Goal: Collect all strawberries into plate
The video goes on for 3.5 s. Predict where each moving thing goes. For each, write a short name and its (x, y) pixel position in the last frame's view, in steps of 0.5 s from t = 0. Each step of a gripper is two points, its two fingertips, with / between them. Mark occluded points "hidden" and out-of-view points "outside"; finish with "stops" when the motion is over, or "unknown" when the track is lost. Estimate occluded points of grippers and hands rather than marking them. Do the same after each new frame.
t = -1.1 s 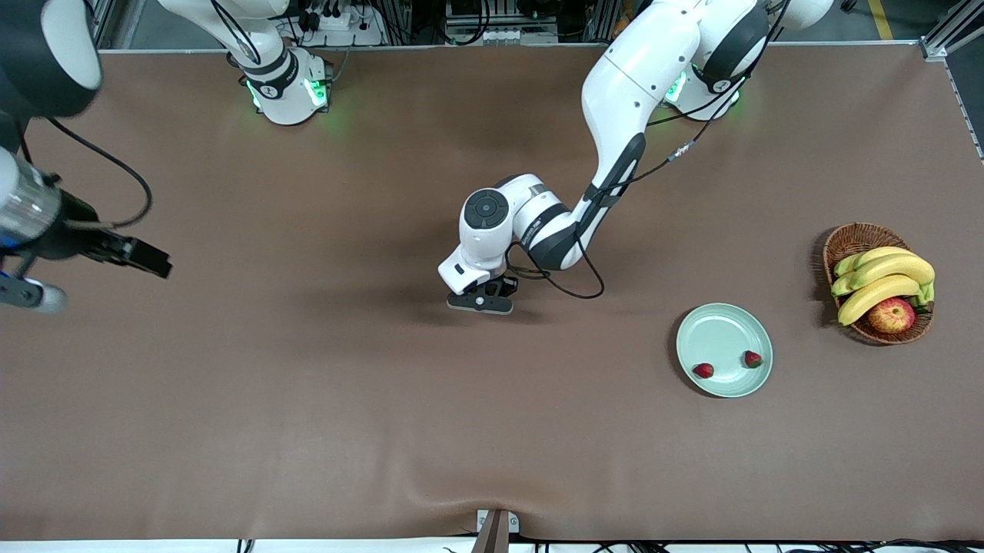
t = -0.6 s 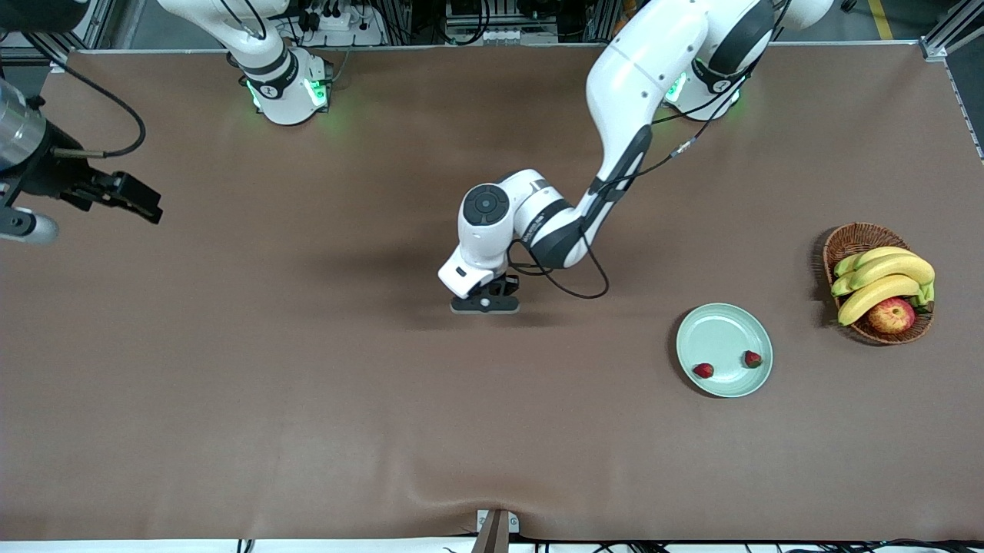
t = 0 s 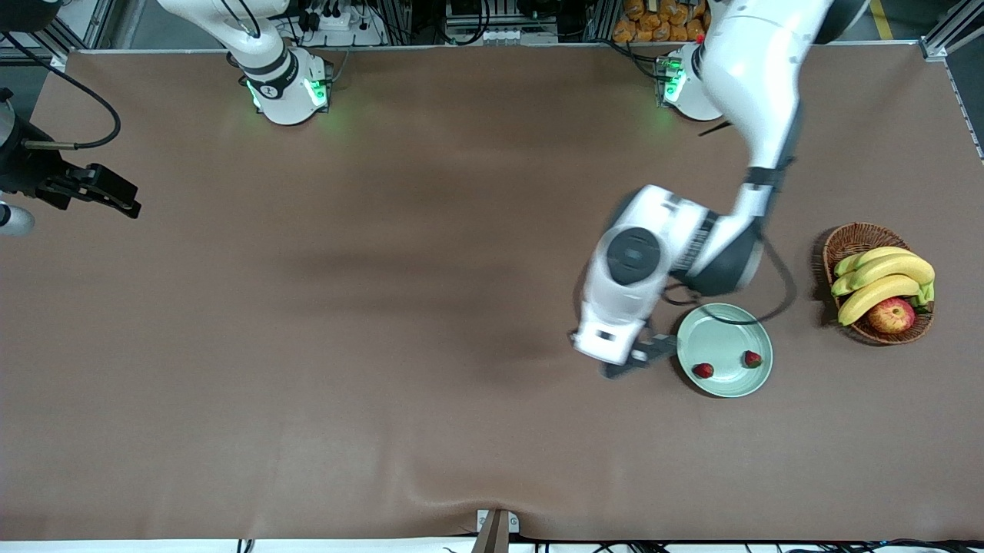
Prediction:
robot's left gripper: (598, 344)/(612, 338) (670, 351)/(684, 344) (710, 349)/(724, 345) (703, 354)/(739, 347) (746, 320)/(799, 309) (796, 239)/(860, 242) (820, 196)/(887, 200) (829, 194)/(896, 197)

